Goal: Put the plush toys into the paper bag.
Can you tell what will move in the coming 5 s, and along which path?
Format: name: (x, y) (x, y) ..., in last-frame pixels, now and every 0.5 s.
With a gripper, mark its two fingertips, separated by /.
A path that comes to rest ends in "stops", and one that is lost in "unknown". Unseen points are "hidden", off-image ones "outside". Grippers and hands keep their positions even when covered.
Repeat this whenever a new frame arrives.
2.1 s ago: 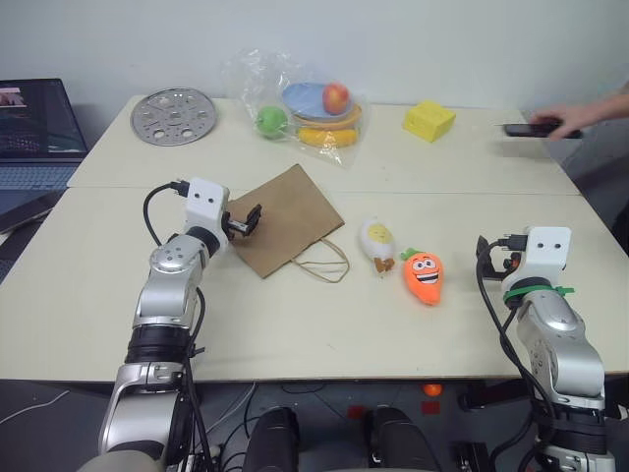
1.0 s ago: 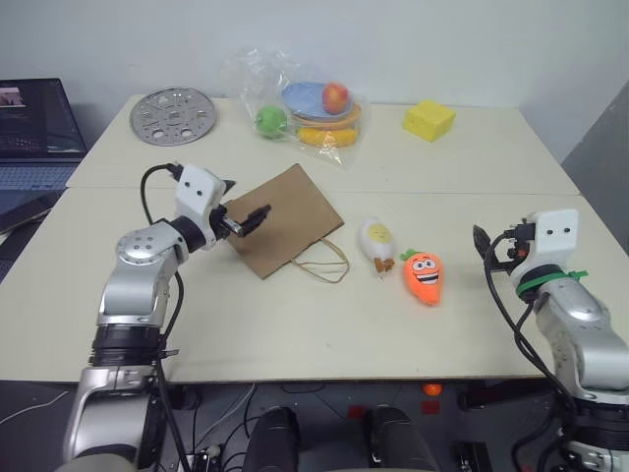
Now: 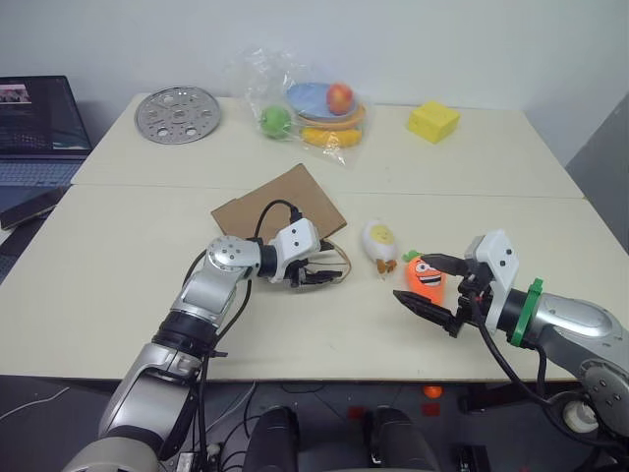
brown paper bag: (279, 220) (278, 219) (278, 217) (276, 219) (271, 226) (266, 206) (264, 206) (262, 210) stops
orange carrot plush toy: (423, 275) (423, 275) (423, 275) (423, 275) (423, 275) (423, 275) (423, 275) (423, 275) (423, 275) (423, 275) (406, 255)
left gripper: (335, 246)/(343, 273) (328, 230)/(333, 246) (318, 207)/(322, 217) (310, 188)/(312, 193) (296, 162)/(299, 165) (247, 74)/(250, 78) (255, 90)/(258, 94) (280, 140)/(283, 145) (291, 155)/(294, 159) stops
right gripper: (393, 292)/(420, 258) (365, 276)/(386, 251) (331, 255)/(342, 242) (300, 240)/(305, 236) (294, 245)/(298, 242) (300, 245)/(304, 241) (309, 232)/(313, 228) (323, 211)/(326, 207) (381, 242)/(401, 234) (414, 295)/(442, 287) (419, 273)/(427, 268)

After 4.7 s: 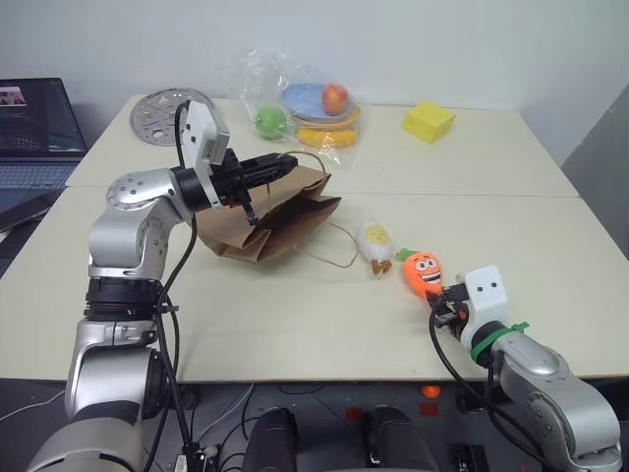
orange carrot plush toy: (423, 273) (395, 243) (333, 229) (286, 222) (277, 228) stops
white and yellow egg plush toy: (377, 244) (377, 244) hidden (377, 244) hidden (372, 244) (374, 243) (367, 230) (333, 223) (303, 219) (297, 217)
left gripper: (296, 158)/(298, 162) (294, 157)/(297, 161) (299, 159)/(301, 162) (304, 161)/(306, 165) (307, 163)/(309, 167) (307, 164)/(309, 168) (307, 166)/(309, 170) (307, 166)/(309, 170) (308, 166)/(310, 170) (310, 171)/(312, 175) (312, 175)/(314, 180)
right gripper: (428, 293)/(438, 289) (414, 260)/(420, 254) (350, 243)/(355, 238) (299, 232)/(305, 227) (285, 232)/(305, 214) (335, 247)/(364, 230) (371, 256)/(390, 248) (371, 243)/(380, 237) (341, 232)/(347, 227) (308, 223)/(315, 217) (298, 222)/(310, 204)

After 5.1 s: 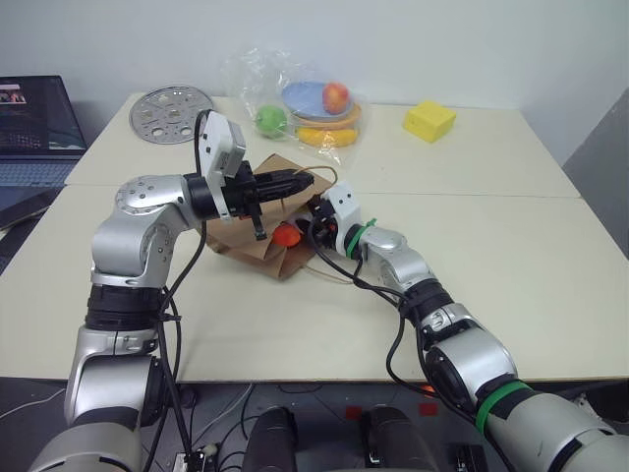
brown paper bag: (273, 217) (273, 217) (273, 217) (271, 215) (261, 209) (252, 209) (242, 204) (240, 203) (242, 202) (246, 202) (292, 222)
orange carrot plush toy: (279, 229) (278, 232) (278, 232) (276, 227) (262, 221) (249, 217) hidden (241, 204) hidden hidden hidden
white and yellow egg plush toy: (297, 217) (297, 218) (297, 218) (296, 209) (283, 197) (267, 193) hidden hidden hidden hidden hidden
left gripper: (313, 175)/(314, 180) (313, 176)/(314, 181) (313, 175)/(315, 180) (305, 159)/(307, 164) (277, 149)/(282, 155) (217, 149)/(237, 165) (176, 165)/(215, 193) (189, 204)/(230, 226) (203, 214)/(233, 226) (213, 215)/(233, 217) (250, 219)/(265, 230)
right gripper: (297, 223)/(312, 202) (322, 267)/(347, 239) (330, 280)/(340, 268) (330, 247)/(333, 243) (287, 204)/(293, 195) (263, 204)/(281, 177) (266, 175)/(296, 129) (293, 219)/(320, 173) (308, 234)/(334, 189) (318, 237)/(344, 193) (370, 239)/(395, 195)

